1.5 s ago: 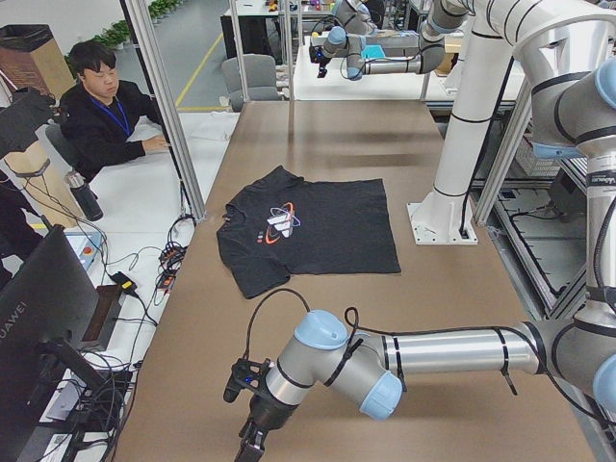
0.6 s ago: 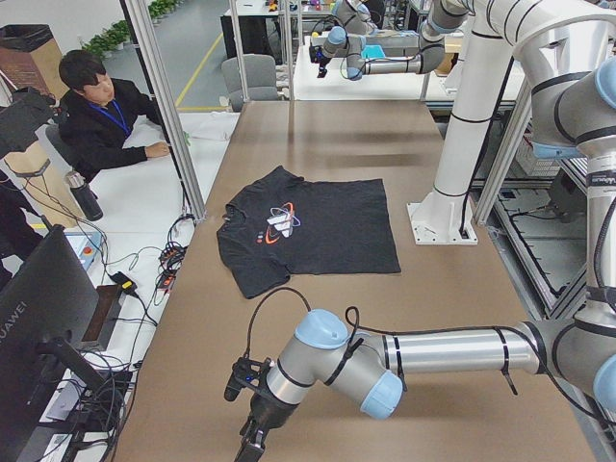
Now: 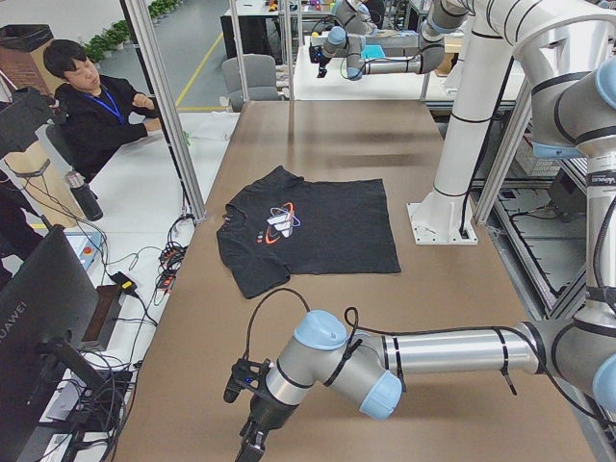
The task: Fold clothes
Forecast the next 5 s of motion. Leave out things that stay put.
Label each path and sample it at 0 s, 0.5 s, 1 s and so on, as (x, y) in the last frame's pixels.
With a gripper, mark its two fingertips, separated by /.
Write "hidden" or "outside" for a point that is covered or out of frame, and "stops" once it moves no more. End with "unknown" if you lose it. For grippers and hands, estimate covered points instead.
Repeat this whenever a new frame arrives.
left gripper: (237, 460)/(241, 460) (223, 455)/(227, 456) (209, 448)/(214, 451) (198, 435)/(204, 439) (204, 390)/(210, 394) (210, 345)/(215, 348) (217, 311)/(223, 314) (227, 305)/(234, 307) (234, 299)/(241, 301) (235, 293)/(241, 295) (237, 286)/(241, 288)
right gripper: (319, 78)/(322, 78) (316, 80)/(320, 80) (314, 81)/(318, 81) (310, 86)/(315, 86) (299, 111)/(304, 111) (287, 135)/(292, 135) (279, 154)/(284, 154) (280, 157)/(285, 157) stops

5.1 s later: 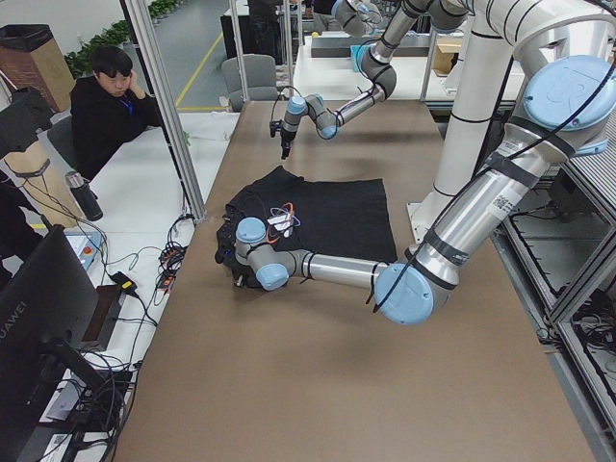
left gripper: (237, 285)/(241, 287) (249, 263)/(253, 265) (262, 242)/(265, 243) (272, 223)/(275, 224) (271, 225)/(274, 226) (269, 226)/(272, 227) stops

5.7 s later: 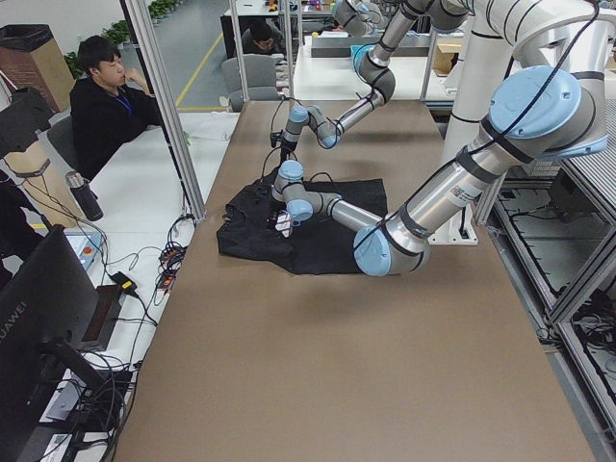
left gripper: (268, 230)/(272, 231) (266, 230)/(271, 231) (263, 229)/(270, 231) (257, 228)/(265, 230) (256, 228)/(263, 230) (255, 228)/(262, 230) (270, 231)/(278, 233) (300, 238)/(308, 240) (348, 247)/(355, 250) (391, 256)/(397, 259) (395, 264)/(402, 267)
right gripper: (279, 168)/(282, 168) (277, 165)/(280, 165) (275, 162)/(278, 162) (272, 167)/(275, 167) (274, 179)/(276, 179) (275, 191)/(278, 191) (290, 192)/(293, 192) (315, 182)/(320, 183) (346, 177)/(351, 178) (373, 174)/(377, 175) (375, 173)/(379, 174)

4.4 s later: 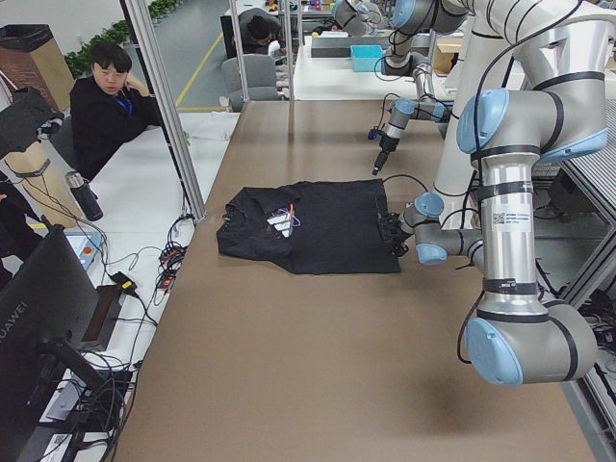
left gripper: (390, 255)/(397, 258) (394, 262)/(401, 265) (399, 269)/(405, 273) (404, 277)/(410, 280) (402, 276)/(407, 280) (399, 275)/(404, 278) (396, 274)/(401, 277) (395, 272)/(399, 274) stops

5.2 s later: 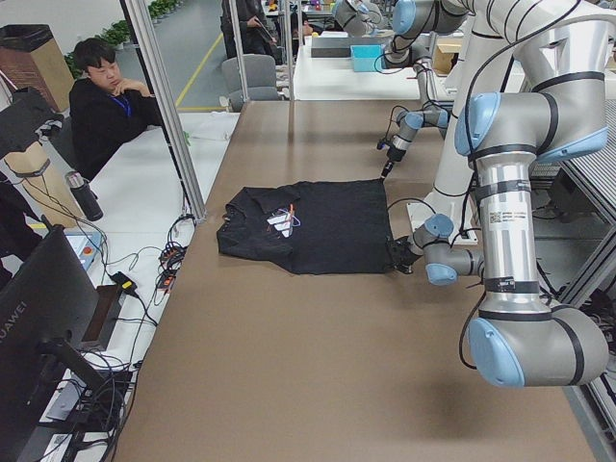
black printed T-shirt: (310, 227) (309, 222) (308, 216) (307, 210) (321, 215) (336, 222) (345, 226) (340, 228) (336, 228) stops
left gripper: (393, 269)/(396, 271) (392, 247)/(395, 249) (391, 225)/(394, 226) (391, 202)/(394, 203) (386, 203)/(389, 203) (381, 205)/(385, 206) (370, 210)/(374, 211) (345, 222)/(349, 223) (330, 232)/(334, 233) (331, 239)/(335, 240) (331, 247)/(337, 248)
right gripper: (380, 179)/(382, 180) (380, 168)/(382, 168) (380, 157)/(382, 157) (379, 145)/(382, 145) (374, 142)/(377, 142) (369, 139)/(372, 139) (359, 140)/(362, 140) (338, 149)/(340, 149) (323, 155)/(326, 155) (319, 157)/(322, 157) (315, 159)/(318, 159)

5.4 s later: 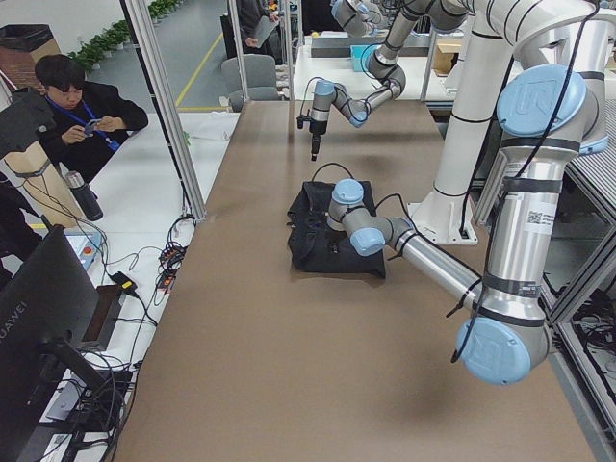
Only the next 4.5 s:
black printed T-shirt: (333, 228) (333, 228) (333, 228) (333, 228) (333, 228) (333, 228) (333, 228) (333, 228) (329, 232) (323, 237)
left gripper: (331, 252)/(338, 253) (350, 272)/(357, 273) (367, 289)/(373, 290) (367, 285)/(374, 286) (368, 281)/(375, 282) (369, 277)/(375, 278) (374, 276)/(379, 277) (379, 276)/(383, 277) (358, 282)/(361, 283) (328, 292)/(331, 293)

